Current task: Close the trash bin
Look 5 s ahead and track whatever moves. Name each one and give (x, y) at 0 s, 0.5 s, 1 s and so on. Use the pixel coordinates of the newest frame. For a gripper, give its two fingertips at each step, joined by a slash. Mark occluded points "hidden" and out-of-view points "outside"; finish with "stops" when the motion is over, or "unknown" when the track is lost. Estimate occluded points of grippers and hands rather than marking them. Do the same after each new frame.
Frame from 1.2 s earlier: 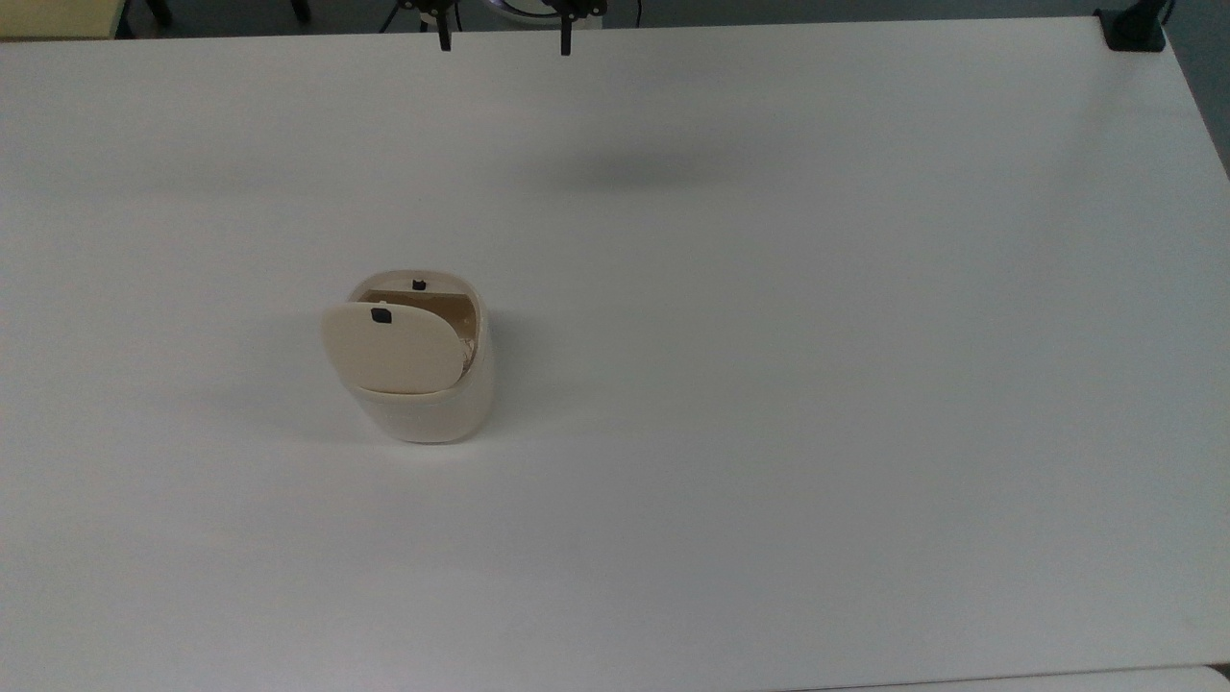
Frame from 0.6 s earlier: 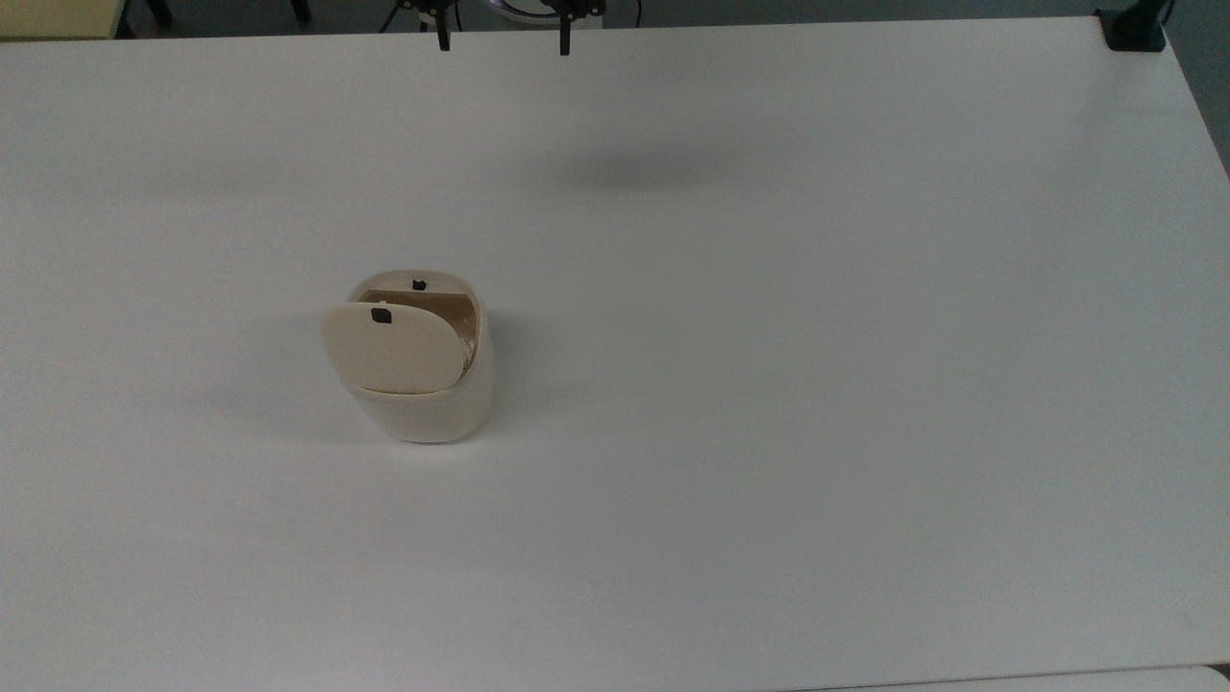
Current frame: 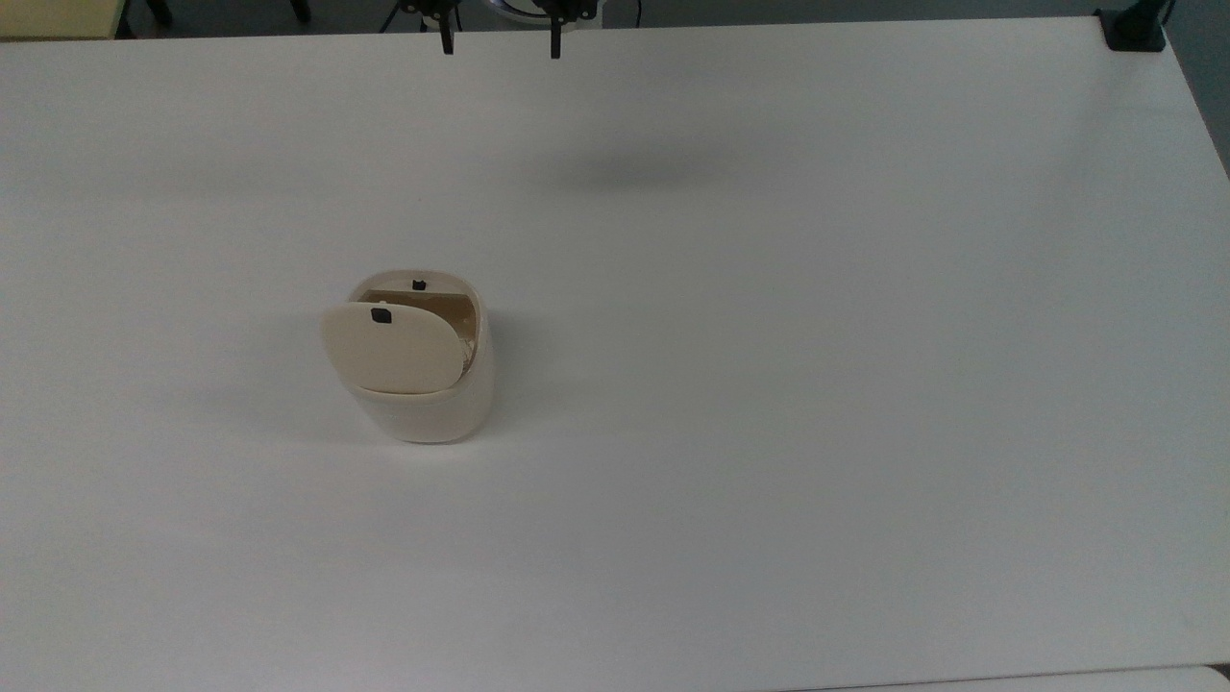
gripper: (457, 50)/(553, 53) (504, 61)/(508, 61) (504, 105)/(505, 105) (458, 182)/(460, 182) (379, 269)/(381, 270) (341, 319)/(343, 320) (352, 323)/(354, 323) (374, 313)/(376, 314) (402, 294)/(404, 294) (408, 303)/(410, 303) (410, 304)/(412, 305)

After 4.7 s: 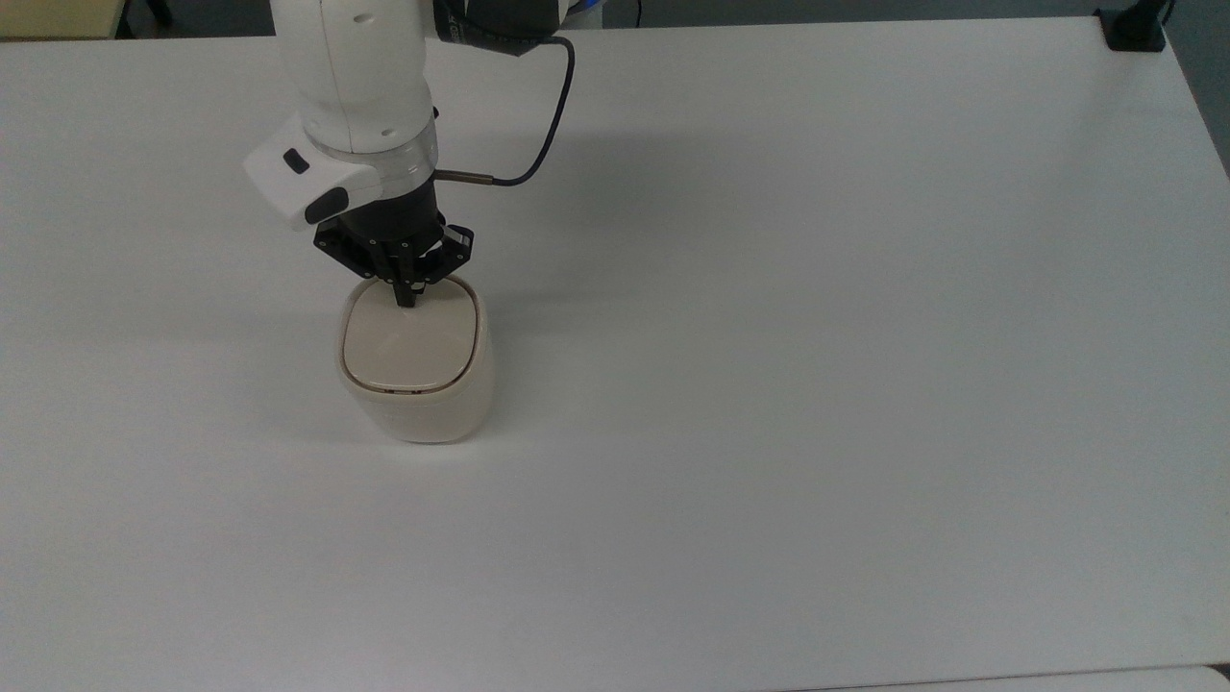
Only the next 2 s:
gripper: (408, 303)/(410, 304) (409, 303)/(412, 303) (442, 210)/(448, 210) (487, 98)/(497, 99) (454, 73)/(531, 78)

